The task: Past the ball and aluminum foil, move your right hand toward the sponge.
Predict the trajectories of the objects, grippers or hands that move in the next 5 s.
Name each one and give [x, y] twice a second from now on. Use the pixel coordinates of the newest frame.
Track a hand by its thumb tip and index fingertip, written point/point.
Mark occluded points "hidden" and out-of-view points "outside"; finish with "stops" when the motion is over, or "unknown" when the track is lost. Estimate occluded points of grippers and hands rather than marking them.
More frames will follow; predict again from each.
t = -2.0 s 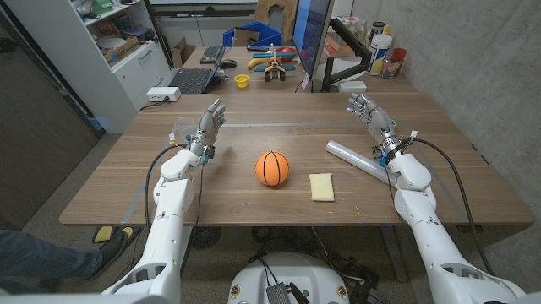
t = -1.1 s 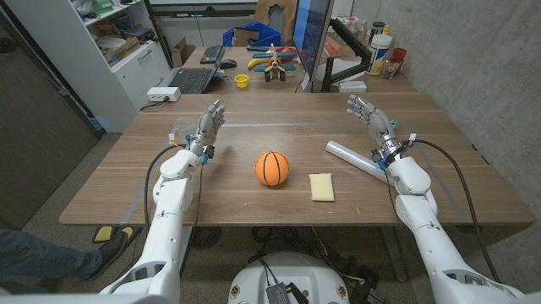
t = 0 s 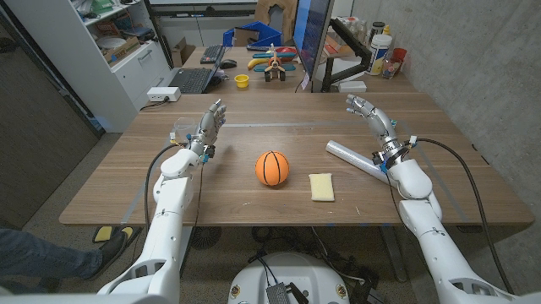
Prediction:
right robot hand: [357, 106]/[348, 95] [355, 106]/[347, 96] [353, 106]/[346, 96] [349, 107]/[344, 97] [345, 109]/[342, 97] [341, 110]/[339, 98] [337, 113]/[335, 99] [333, 117]/[331, 102] [330, 121]/[329, 105] [329, 126]/[327, 108] [327, 132]/[325, 114]

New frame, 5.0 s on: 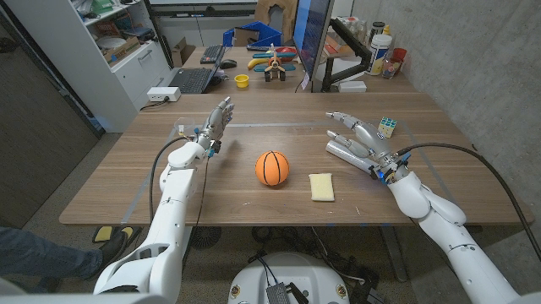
right robot hand: [327, 132]/[325, 114] [327, 135]/[325, 117] [327, 139]/[325, 120] [327, 142]/[325, 123] [327, 145]/[325, 127] [325, 151]/[323, 131] [323, 158]/[321, 136] [321, 163]/[319, 141] [320, 169]/[317, 145] [318, 174]/[316, 150] [315, 177]/[313, 154]

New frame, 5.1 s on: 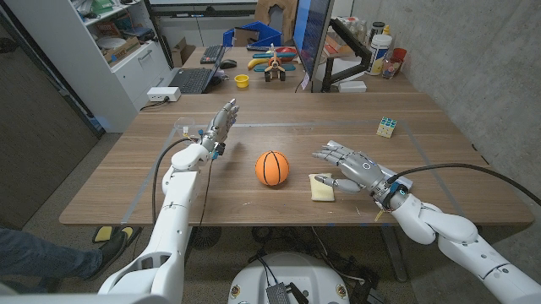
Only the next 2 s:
right robot hand: [314, 177]/[312, 155] [312, 179]/[310, 158] [311, 181]/[308, 160] [310, 183]/[307, 162] [309, 184]/[306, 165]

